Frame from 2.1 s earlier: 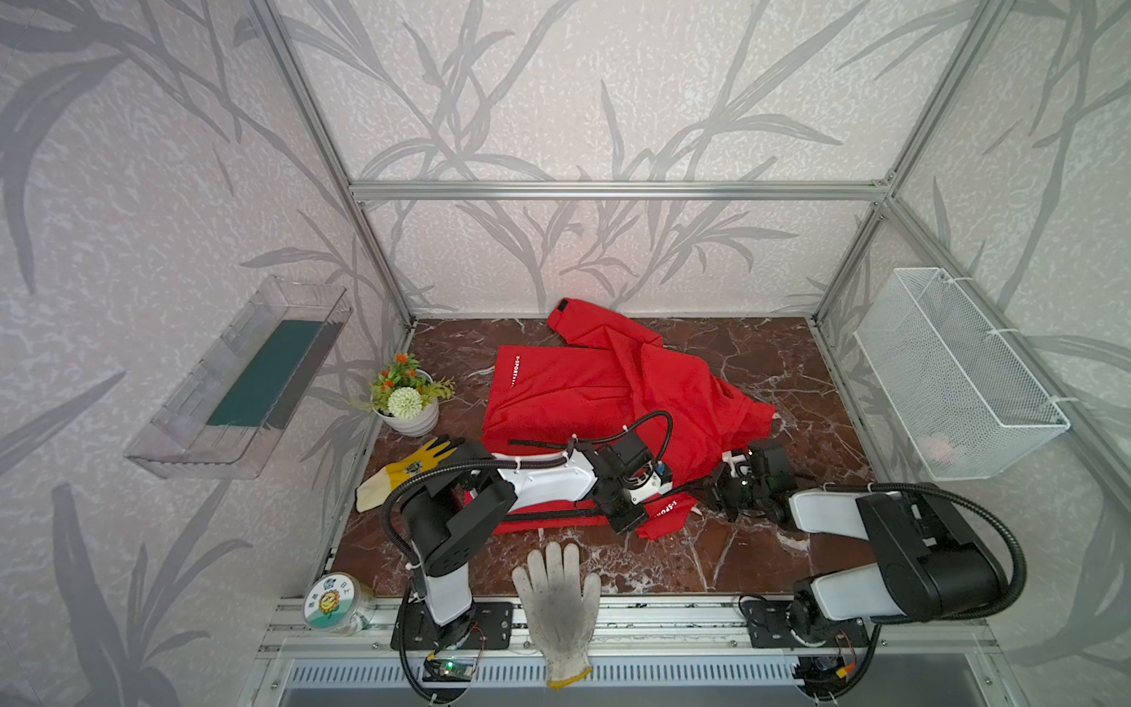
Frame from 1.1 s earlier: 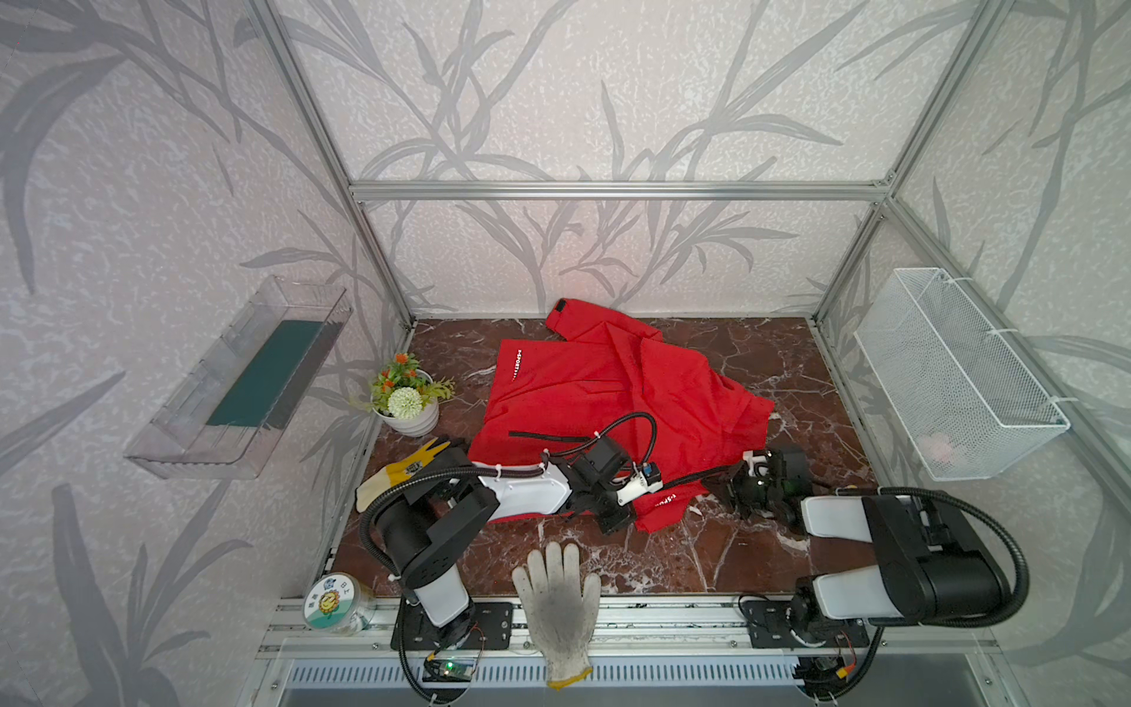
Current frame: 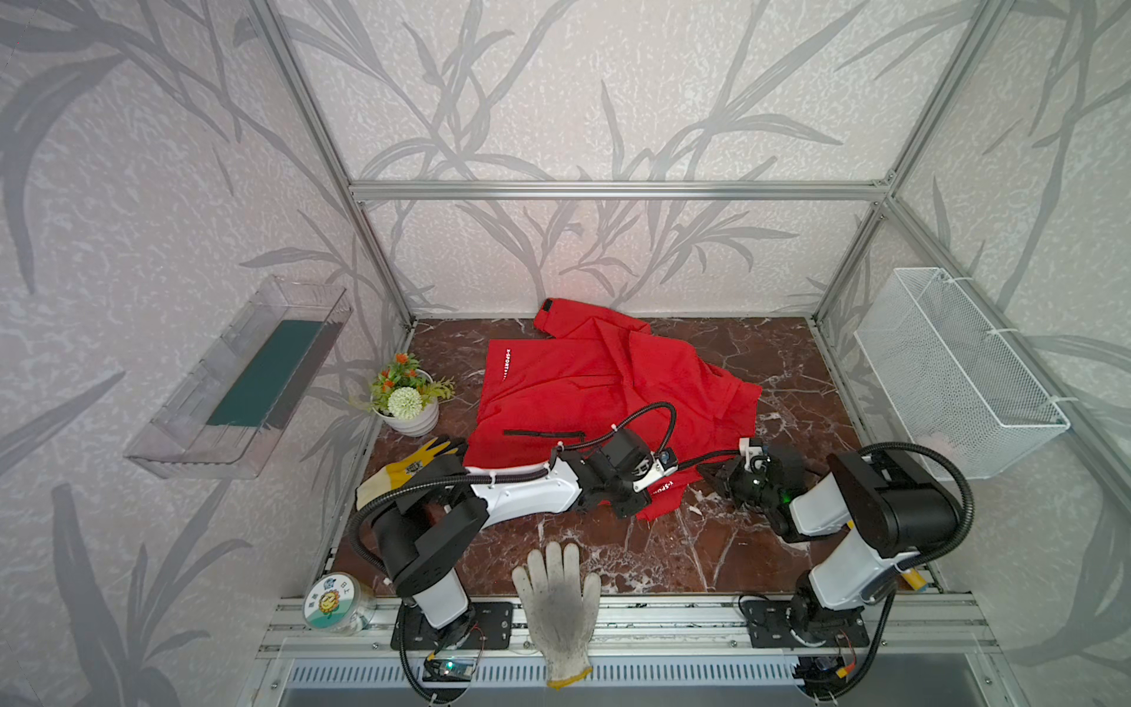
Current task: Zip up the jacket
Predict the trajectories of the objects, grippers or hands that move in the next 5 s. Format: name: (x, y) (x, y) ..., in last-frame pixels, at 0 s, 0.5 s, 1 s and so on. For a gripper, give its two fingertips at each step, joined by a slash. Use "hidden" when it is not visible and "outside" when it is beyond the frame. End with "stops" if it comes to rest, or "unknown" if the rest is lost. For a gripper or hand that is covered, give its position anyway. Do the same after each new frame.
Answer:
left gripper: (643, 507)/(634, 514) (644, 507)/(635, 514) (644, 498)/(635, 506) (647, 504)/(638, 511) (657, 518)/(649, 523) (662, 521)/(653, 526) (664, 522)/(655, 528) (622, 481)/(609, 483) (531, 423)/(514, 420) (495, 426)/(483, 423) (498, 420)/(485, 418)
right gripper: (703, 477)/(707, 468) (713, 483)/(716, 473) (723, 489)/(725, 478) (723, 490)/(725, 479) (723, 491)/(725, 481) (727, 493)/(728, 482) (743, 492)/(745, 480) (762, 476)/(766, 463) (757, 454)/(764, 439) (737, 443)/(743, 427) (726, 435)/(731, 419)

